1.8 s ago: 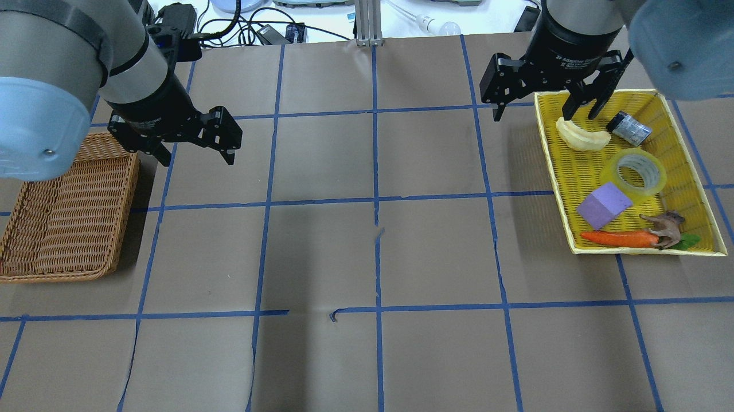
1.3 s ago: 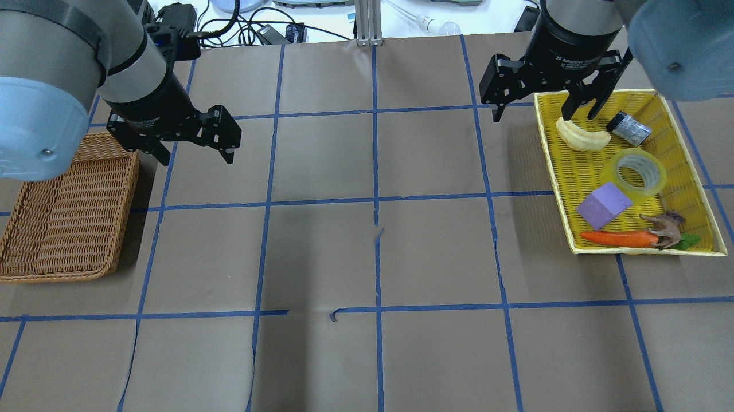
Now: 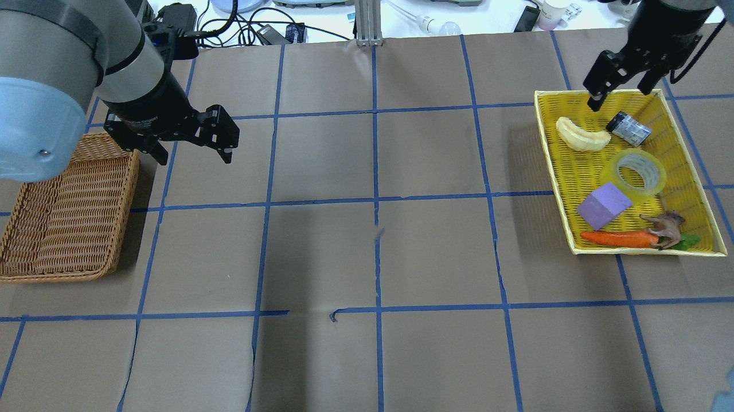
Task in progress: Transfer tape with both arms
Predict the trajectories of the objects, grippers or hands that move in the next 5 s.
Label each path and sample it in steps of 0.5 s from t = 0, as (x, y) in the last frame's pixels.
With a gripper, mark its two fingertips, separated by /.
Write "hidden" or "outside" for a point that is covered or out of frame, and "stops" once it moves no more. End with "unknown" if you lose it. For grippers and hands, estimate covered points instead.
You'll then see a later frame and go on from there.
yellow tape roll: (634, 175) (634, 175) (634, 175) (634, 175) (635, 173) (638, 160) (628, 129) (539, 113) (442, 134) (393, 152) (386, 151)
robot's right gripper: (594, 107)/(641, 92) (643, 136)/(675, 117) (647, 160)/(675, 141) (637, 173)/(660, 157) (639, 170)/(653, 161) (651, 157)/(658, 152) (647, 119)/(655, 114) (559, 95)/(567, 91) (450, 128)/(459, 127) (402, 150)/(411, 149) (395, 143)/(404, 141)

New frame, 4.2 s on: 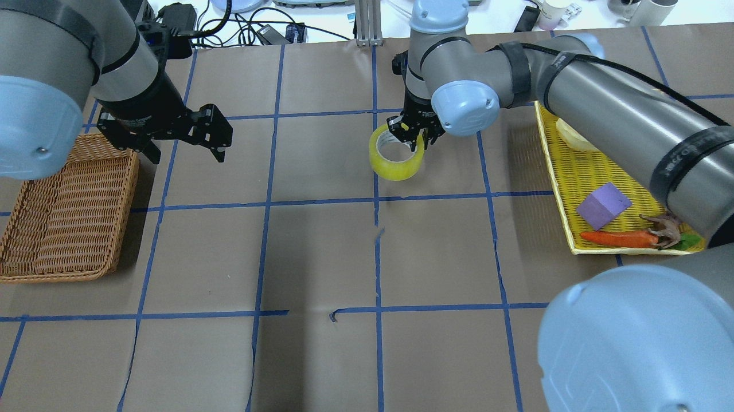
yellow tape roll: (397, 152) (390, 152) (383, 151) (381, 151) (381, 151) (381, 151) (381, 151) (381, 151) (378, 149) (348, 126) (318, 103)
robot's left gripper: (161, 158)/(220, 156) (161, 159)/(220, 157) (162, 158)/(220, 156) (149, 153)/(206, 152) (177, 127)/(226, 121) (249, 111)/(292, 105) (313, 121)/(352, 113) (338, 144)/(373, 134) (348, 152)/(374, 145) (357, 143)/(366, 141) (306, 111)/(316, 109)
robot's right gripper: (415, 146)/(424, 145) (398, 145)/(407, 144) (394, 144)/(403, 143) (385, 133)/(416, 128) (440, 92)/(490, 87) (497, 93)/(559, 90) (499, 100)/(561, 96) stops

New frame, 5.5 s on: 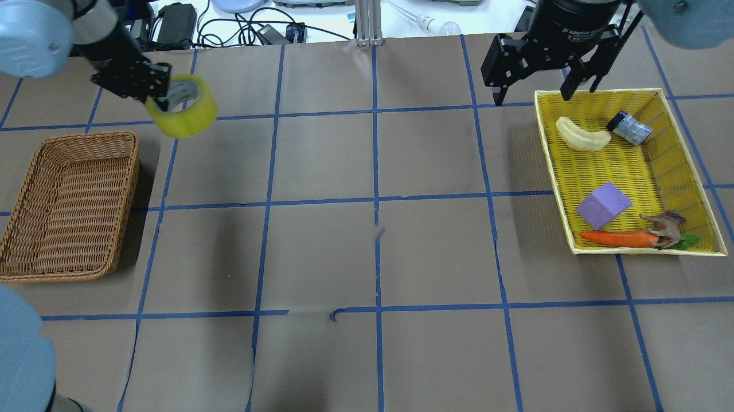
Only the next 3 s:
yellow tape roll: (182, 106) (81, 153) (70, 179) (73, 202) (75, 211) stops
robot's left gripper: (157, 107)/(168, 107) (45, 154)/(55, 154) (45, 192)/(54, 191) (43, 198)/(52, 198) (10, 181)/(47, 180) outside/(39, 139) (61, 114)/(120, 108)

